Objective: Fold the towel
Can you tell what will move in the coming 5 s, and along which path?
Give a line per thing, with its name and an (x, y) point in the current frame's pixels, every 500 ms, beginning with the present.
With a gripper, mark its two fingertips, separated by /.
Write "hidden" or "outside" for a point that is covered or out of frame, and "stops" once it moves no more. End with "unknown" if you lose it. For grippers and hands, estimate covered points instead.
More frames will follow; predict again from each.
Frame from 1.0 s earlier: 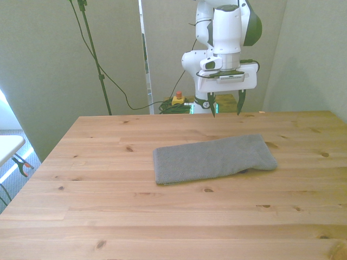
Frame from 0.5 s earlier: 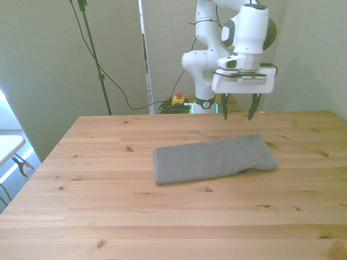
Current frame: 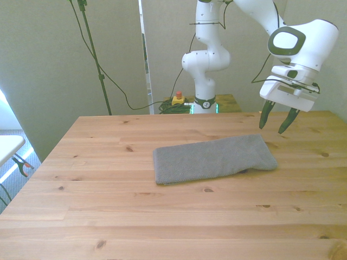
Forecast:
gray towel: (215, 159) (215, 159) (215, 159) (215, 159) (215, 159) (215, 159) (214, 154) (202, 149) (187, 153) (180, 158) (178, 160)
gripper: (263, 127)/(280, 132) (259, 133)/(274, 139) (248, 136)/(262, 145) (248, 137)/(263, 146) (252, 141)/(263, 147) (255, 144)/(260, 147) (252, 122)/(253, 122) (206, 104)/(206, 104) (164, 108)/(164, 108) (168, 136)/(168, 136) (161, 130)/(171, 130)

